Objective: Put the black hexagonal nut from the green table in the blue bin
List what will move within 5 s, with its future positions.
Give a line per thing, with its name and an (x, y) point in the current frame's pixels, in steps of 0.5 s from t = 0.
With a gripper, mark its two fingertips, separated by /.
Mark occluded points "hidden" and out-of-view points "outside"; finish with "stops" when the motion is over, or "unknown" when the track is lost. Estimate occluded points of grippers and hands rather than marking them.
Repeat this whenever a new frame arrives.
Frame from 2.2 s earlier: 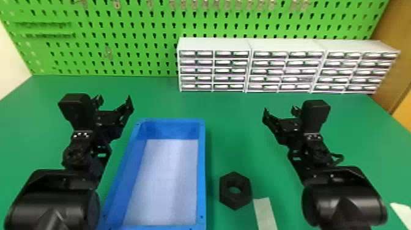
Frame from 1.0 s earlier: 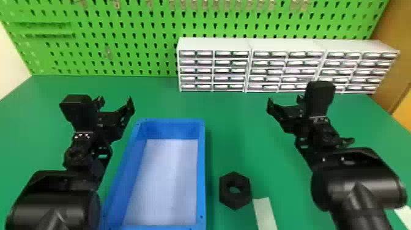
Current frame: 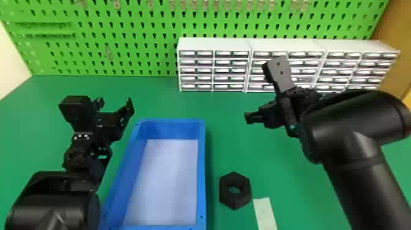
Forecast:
black hexagonal nut: (236, 191) (236, 191) (236, 191) (236, 191) (236, 191) (236, 191) (236, 191) (236, 191) (234, 189) (236, 185) (240, 166)
robot's right gripper: (247, 115)/(270, 105) (240, 136)/(261, 124) (231, 156)/(250, 141) (238, 165)/(255, 150) (239, 172)/(256, 156) (236, 178)/(252, 161) (235, 184)/(251, 168) (234, 187)/(247, 173) (238, 183)/(242, 179) (239, 181)/(243, 177) (244, 162)/(248, 158)

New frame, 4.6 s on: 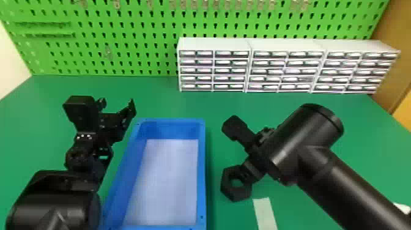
black hexagonal nut: (236, 184) (241, 161) (239, 134) (221, 119) (195, 119) (170, 136) (162, 153) (163, 166) (164, 176) (164, 174) (163, 171)
robot's right gripper: (240, 178)/(244, 174) (245, 156)/(249, 153) (246, 129)/(251, 126) (228, 111)/(232, 107) (201, 107)/(205, 102) (170, 127)/(174, 122) (162, 150)/(165, 144) (164, 160)/(167, 154) (163, 164)/(171, 149) (162, 169)/(178, 142) (166, 155)/(183, 131)

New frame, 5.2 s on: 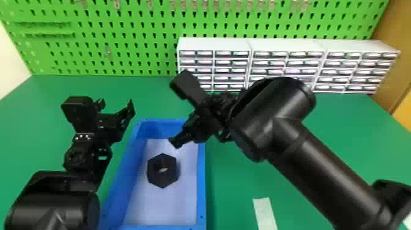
robot's right gripper: (172, 139)/(190, 118) (188, 112)/(209, 96) (204, 94)/(227, 81) (228, 80)/(253, 72) (255, 75)/(284, 72) (263, 84)/(292, 83) (274, 89)/(304, 90) (276, 92)/(306, 94) (276, 94)/(306, 96) stops

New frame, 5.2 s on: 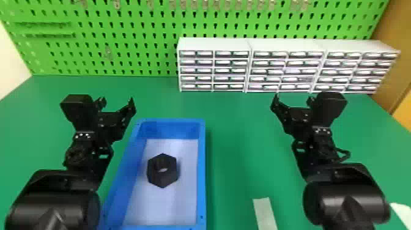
robot's right gripper: (278, 94)/(308, 97) (279, 95)/(309, 97) (276, 99)/(306, 100) (274, 108)/(304, 109) (274, 103)/(304, 104) (273, 102)/(304, 102) (272, 104)/(303, 104) stops

